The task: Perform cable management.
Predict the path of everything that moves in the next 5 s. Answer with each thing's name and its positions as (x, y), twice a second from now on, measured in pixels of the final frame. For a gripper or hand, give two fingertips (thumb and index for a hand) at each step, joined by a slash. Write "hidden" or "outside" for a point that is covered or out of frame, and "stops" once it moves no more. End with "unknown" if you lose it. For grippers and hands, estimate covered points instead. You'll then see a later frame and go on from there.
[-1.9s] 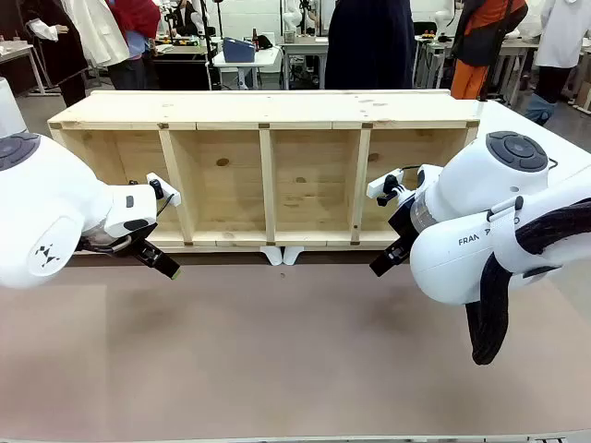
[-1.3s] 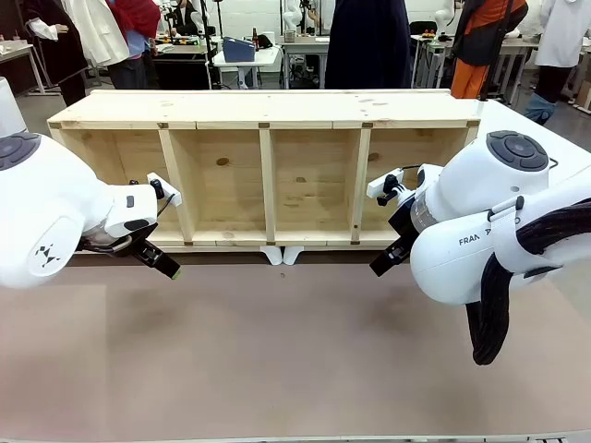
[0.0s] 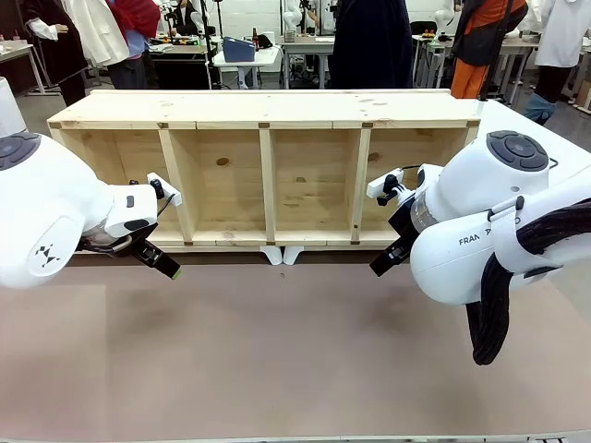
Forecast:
robot's left gripper: (178, 275)/(148, 256) (178, 275)/(148, 256) (178, 269)/(147, 249) (167, 241)/(133, 223) (129, 207)/(92, 189) (84, 172)/(40, 152) (46, 164)/outside stops
robot's right gripper: (406, 251)/(375, 272) (406, 251)/(375, 272) (411, 242)/(380, 264) (426, 219)/(393, 243) (471, 193)/(432, 217) (519, 162)/(474, 185) (528, 154)/(481, 179) stops

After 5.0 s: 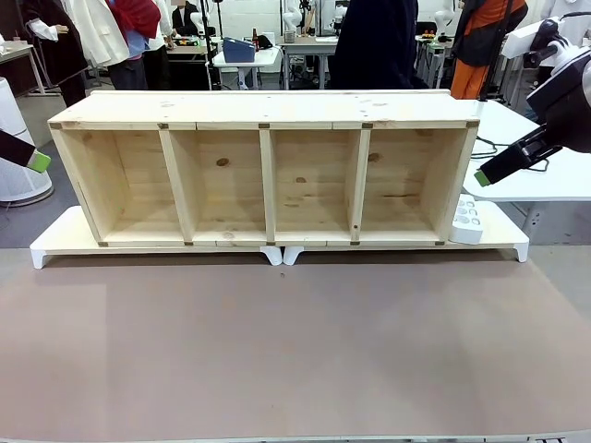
black power cable with plug: (506, 153) (471, 131) (354, 81) hidden hidden hidden hidden hidden hidden hidden hidden
hand on the left: outside (455, 43)/(471, 46) (291, 42)/(285, 48) outside outside outside outside outside outside outside outside

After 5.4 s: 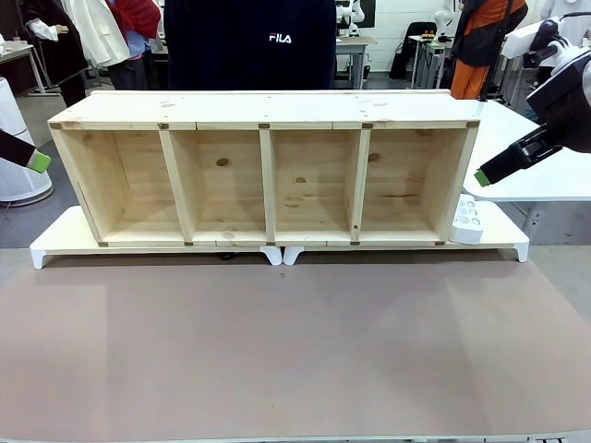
black power cable with plug: (227, 255) (227, 261) (226, 268) (221, 279) (217, 290) (218, 304) (217, 318) (224, 323) stops
robot's right gripper: (528, 154)/(481, 179) (528, 154)/(481, 179) (528, 154)/(481, 179) (528, 154)/(481, 179) (528, 154)/(481, 179) (528, 154)/(481, 179) (528, 154)/(481, 179) (528, 154)/(481, 179) (528, 154)/(481, 179) (528, 154)/(481, 179) (512, 146)/(464, 173)

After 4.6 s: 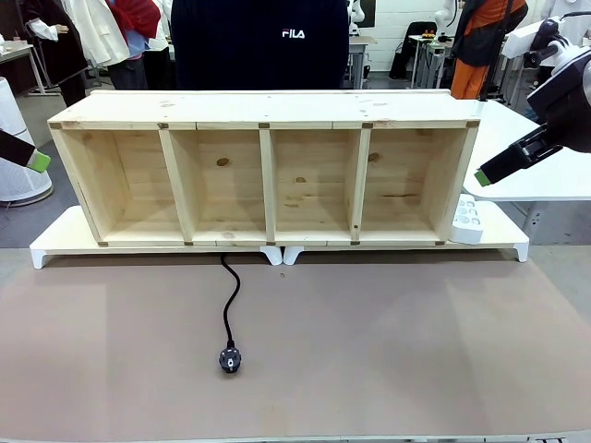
robot's right gripper: (528, 154)/(481, 179) (502, 144)/(453, 171) (430, 152)/(381, 179) (332, 180)/(285, 206) (295, 223)/(251, 248) (285, 268)/(239, 292) (263, 281)/(217, 308) (266, 280)/(220, 306) (265, 280)/(220, 306) (248, 289)/(203, 315) (238, 316)/(193, 341)

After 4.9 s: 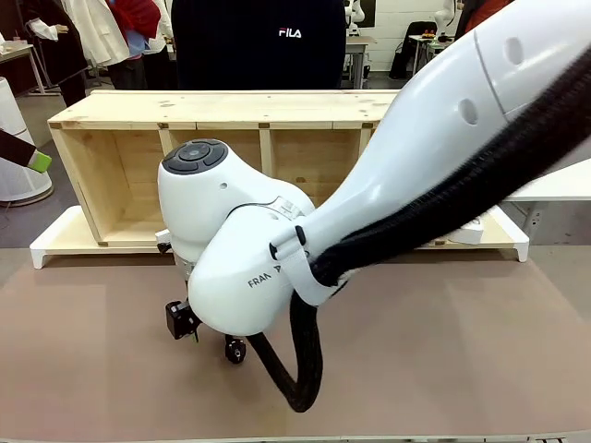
robot's right gripper: (240, 310)/(195, 336) (241, 324)/(196, 348) (247, 334)/(203, 357) (251, 336)/(208, 358) (251, 336)/(219, 352) (247, 335)/(217, 350) (241, 343)/(227, 350) (241, 343)/(234, 347) stops

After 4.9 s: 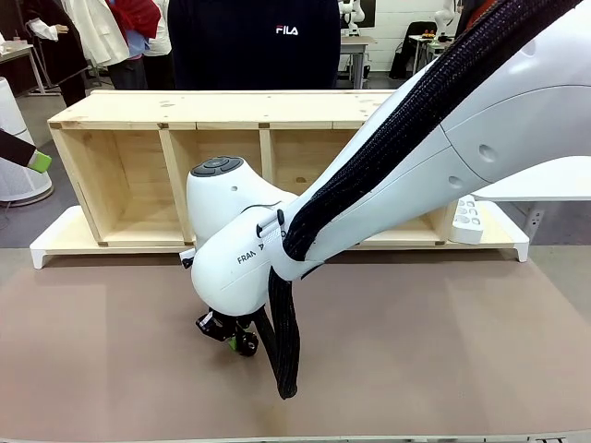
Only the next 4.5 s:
black power cable with plug: (230, 314) (229, 317) (228, 321) (233, 335) (252, 331) (279, 315) (296, 293) (304, 284) stops
robot's right gripper: (242, 341)/(234, 346) (242, 341)/(234, 346) (240, 348)/(233, 353) (253, 381)/(245, 386) (284, 395)/(276, 400) (328, 366)/(320, 369) (356, 332)/(348, 334) (386, 314)/(378, 315) (396, 311)/(387, 313) (396, 311)/(388, 313)

